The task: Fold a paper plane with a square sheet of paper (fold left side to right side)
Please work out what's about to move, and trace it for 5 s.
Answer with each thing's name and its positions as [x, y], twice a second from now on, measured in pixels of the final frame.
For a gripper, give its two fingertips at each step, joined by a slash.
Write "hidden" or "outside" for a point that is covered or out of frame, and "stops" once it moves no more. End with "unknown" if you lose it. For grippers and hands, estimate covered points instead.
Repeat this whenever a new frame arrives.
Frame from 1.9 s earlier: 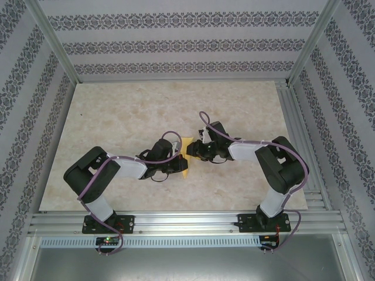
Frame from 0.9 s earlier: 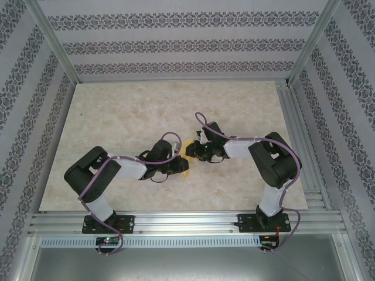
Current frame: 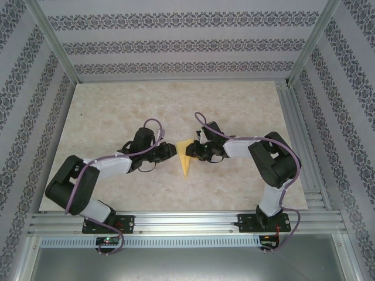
robot's left gripper: [175, 153]/[177, 152] [179, 153]/[181, 152] [181, 155]/[182, 154] [181, 153]/[182, 153] [181, 157]/[182, 157] stops

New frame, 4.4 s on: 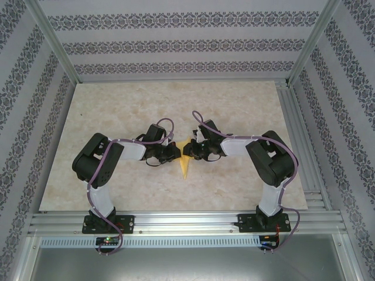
robot's right gripper: [182, 155]/[185, 156] [182, 155]/[184, 156] [182, 156]/[184, 157] [181, 156]/[184, 157] [181, 156]/[184, 157] [181, 155]/[185, 157] [181, 153]/[186, 155] [188, 161]/[191, 162] [184, 164]/[186, 165] [182, 166]/[184, 167] [181, 166]/[183, 167]

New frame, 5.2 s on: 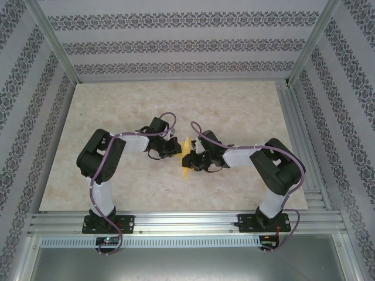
robot's left gripper: [181, 153]/[181, 153] [181, 153]/[181, 153] [181, 153]/[181, 153] [180, 154]/[181, 153] [173, 142]/[174, 142] [177, 152]/[177, 152] [173, 167]/[173, 166] [185, 162]/[185, 162] [181, 166]/[181, 165] [181, 163]/[181, 162] [179, 163]/[179, 163]
robot's right gripper: [181, 166]/[184, 168] [180, 166]/[183, 167] [180, 167]/[183, 168] [181, 168]/[183, 169] [181, 168]/[184, 169] [181, 168]/[184, 169] [182, 165]/[184, 166] [180, 156]/[182, 158] stops

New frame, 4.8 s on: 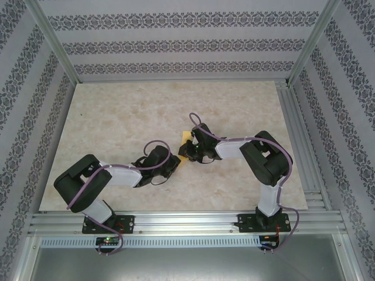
robot's right gripper: [179, 155]/[181, 157] [179, 155]/[181, 157] [178, 155]/[181, 157] [180, 147]/[184, 149] [182, 150]/[184, 151] [181, 153]/[183, 154] [184, 150]/[186, 150] [184, 148]/[186, 149] [186, 143]/[188, 143] [188, 136]/[190, 137] [192, 132]/[194, 133]

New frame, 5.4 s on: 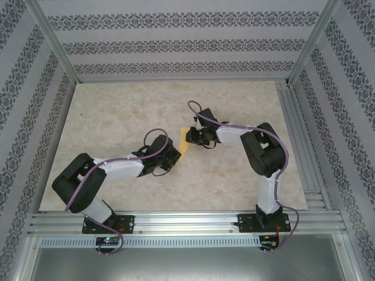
robot's left gripper: [179, 157]/[179, 156] [182, 151]/[182, 151] [184, 153]/[184, 153] [182, 155]/[182, 154] [182, 155]/[183, 154] [183, 155]/[183, 155] [183, 155]/[183, 154] [183, 155]/[184, 154] [185, 155]/[186, 154] [173, 135]/[177, 131] [150, 146]/[155, 141]
robot's right gripper: [187, 140]/[189, 141] [187, 141]/[189, 142] [186, 141]/[189, 142] [185, 133]/[188, 134] [184, 139]/[187, 139] [187, 136]/[189, 137] [190, 131]/[193, 132] [195, 126]/[198, 127] [205, 120]/[210, 121] [200, 132]/[209, 134] [180, 140]/[191, 139]

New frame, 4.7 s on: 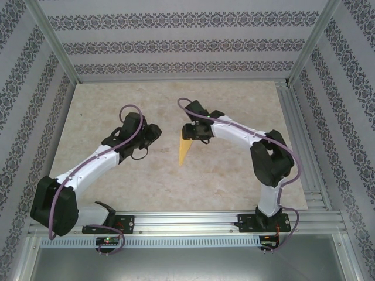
yellow folded paper: [186, 143] [186, 144] [187, 145] [196, 148] [199, 150] stops
robot's left gripper: [154, 136]/[159, 132] [149, 147]/[154, 143] [147, 148]/[152, 143] [151, 147]/[156, 143] [157, 145]/[162, 140] [145, 146]/[152, 140] [144, 150]/[151, 144] stops
robot's right gripper: [187, 136]/[197, 136] [183, 141]/[193, 140] [194, 143]/[194, 143] [198, 142]/[198, 142] [209, 139]/[218, 138] [189, 155]/[197, 151] [194, 159]/[201, 155] [194, 162]/[200, 158] [195, 161]/[201, 157] [197, 161]/[202, 158] [198, 160]/[203, 157]

